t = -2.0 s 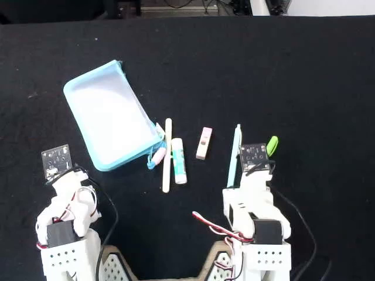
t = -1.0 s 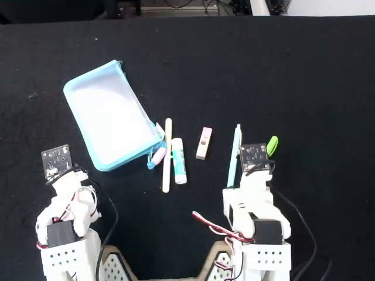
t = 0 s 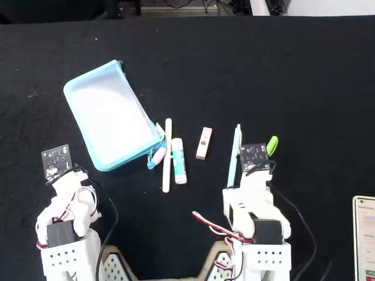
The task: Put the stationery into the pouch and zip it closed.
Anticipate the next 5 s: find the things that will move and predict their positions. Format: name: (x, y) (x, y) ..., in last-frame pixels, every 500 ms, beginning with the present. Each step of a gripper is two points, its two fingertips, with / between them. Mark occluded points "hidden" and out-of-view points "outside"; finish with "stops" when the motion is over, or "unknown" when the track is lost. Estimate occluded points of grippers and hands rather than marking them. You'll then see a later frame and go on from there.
left gripper: (77, 178)/(81, 177) (77, 178)/(81, 177) (77, 178)/(81, 177) (77, 178)/(81, 177) (78, 177)/(81, 176) (73, 172)/(76, 171) (47, 151)/(51, 150) (26, 128)/(31, 127) (59, 124)/(62, 123) (76, 132)/(79, 130) (73, 136)/(77, 135)
right gripper: (240, 176)/(244, 176) (240, 176)/(244, 176) (240, 176)/(244, 176) (238, 170)/(241, 170) (220, 148)/(224, 147) (212, 130)/(216, 129) (222, 129)/(227, 127) (238, 127)/(243, 126) (228, 128)/(236, 126) (170, 142)/(181, 132) (151, 152)/(164, 139)

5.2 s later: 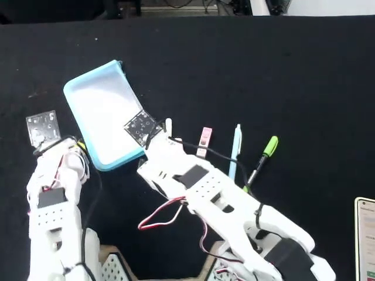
translucent zip pouch with blue trim: (112, 116) (112, 116) (112, 116) (112, 116) (112, 116) (116, 119) (113, 119) (109, 119) (104, 118) (105, 117) (106, 116)
white pen: (167, 155) (168, 155) (171, 155) (173, 154) (173, 154) (180, 154) stops
green and white glue stick: (179, 161) (179, 161) (182, 161) (183, 160) (183, 160) hidden hidden hidden (192, 160) hidden hidden
right gripper: (143, 157)/(157, 141) (149, 156)/(161, 141) (155, 153)/(165, 139) (157, 151)/(166, 139) (159, 149)/(163, 144) (168, 149)/(171, 145) (164, 150)/(167, 146) (156, 152)/(159, 148) (149, 153)/(152, 150) (153, 151)/(163, 144) (154, 150)/(169, 141)

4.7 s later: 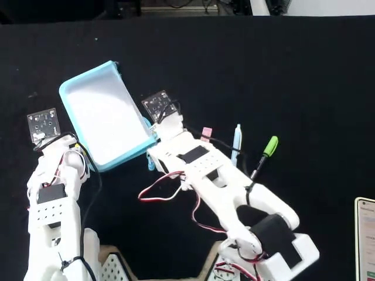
right gripper: (156, 149)/(170, 140) (152, 150)/(168, 141) (149, 151)/(166, 142) (147, 151)/(165, 143) (146, 152)/(164, 144) (144, 149)/(163, 142) (146, 147)/(163, 140) (149, 146)/(163, 140) (152, 145)/(162, 140) (153, 144)/(160, 141) (152, 144)/(157, 142)

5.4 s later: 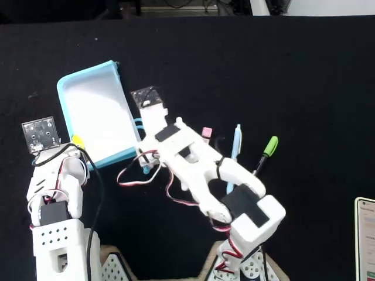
translucent zip pouch with blue trim: (101, 115) (110, 122) (124, 128) (147, 131) (159, 137) (159, 137) (159, 137) (154, 135) (149, 133) stops
right gripper: (151, 144)/(154, 142) (162, 141)/(165, 139) (181, 136)/(185, 134) (212, 135)/(216, 134) (229, 143)/(234, 142) (226, 138)/(243, 134) (220, 164)/(229, 146) (214, 166)/(222, 149) (207, 169)/(215, 152) (207, 173)/(211, 156) (207, 170)/(210, 157)

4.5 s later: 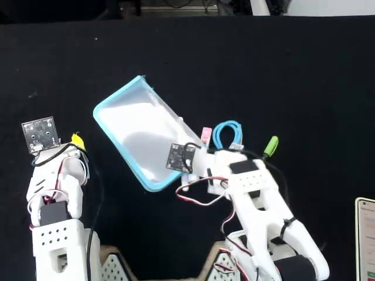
translucent zip pouch with blue trim: (149, 133) (149, 133) (148, 133) (151, 138) (155, 145) (155, 145) (154, 146) (144, 135) (132, 124) (120, 115) (110, 113)
left gripper: (70, 135)/(74, 133) (70, 135)/(74, 133) (70, 135)/(74, 133) (70, 135)/(74, 133) (70, 135)/(74, 133) (70, 135)/(74, 133) (70, 135)/(74, 133) (82, 134)/(86, 133) (96, 137)/(99, 137) (108, 141)/(112, 141) (109, 142)/(113, 142)
right gripper: (207, 173)/(211, 156) (207, 170)/(210, 157) (204, 162)/(207, 155) (206, 162)/(208, 158) (210, 168)/(216, 161) (203, 172)/(213, 157) (201, 171)/(205, 165) (190, 154)/(193, 151) (170, 149)/(173, 146) (149, 148)/(151, 145) (137, 152)/(139, 149)

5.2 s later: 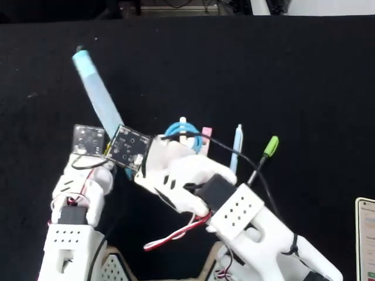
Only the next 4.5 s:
translucent zip pouch with blue trim: (107, 114) (109, 116) (110, 114) (104, 118) (116, 115) (98, 112) (106, 114) (96, 120) stops
left gripper: (107, 142)/(110, 142) (81, 141)/(85, 141) (88, 140)/(92, 140) (87, 140)/(91, 140) (94, 140)/(97, 140) (114, 143)/(118, 144) (77, 139)/(80, 139) (76, 137)/(79, 137) (92, 149)/(95, 150) (103, 168)/(107, 169)
right gripper: (135, 156)/(137, 152) (134, 163)/(136, 160) (136, 163)/(138, 160) (136, 172)/(138, 169) (140, 163)/(142, 160) (132, 152)/(134, 149) (136, 160)/(138, 156) (135, 171)/(137, 168) stops

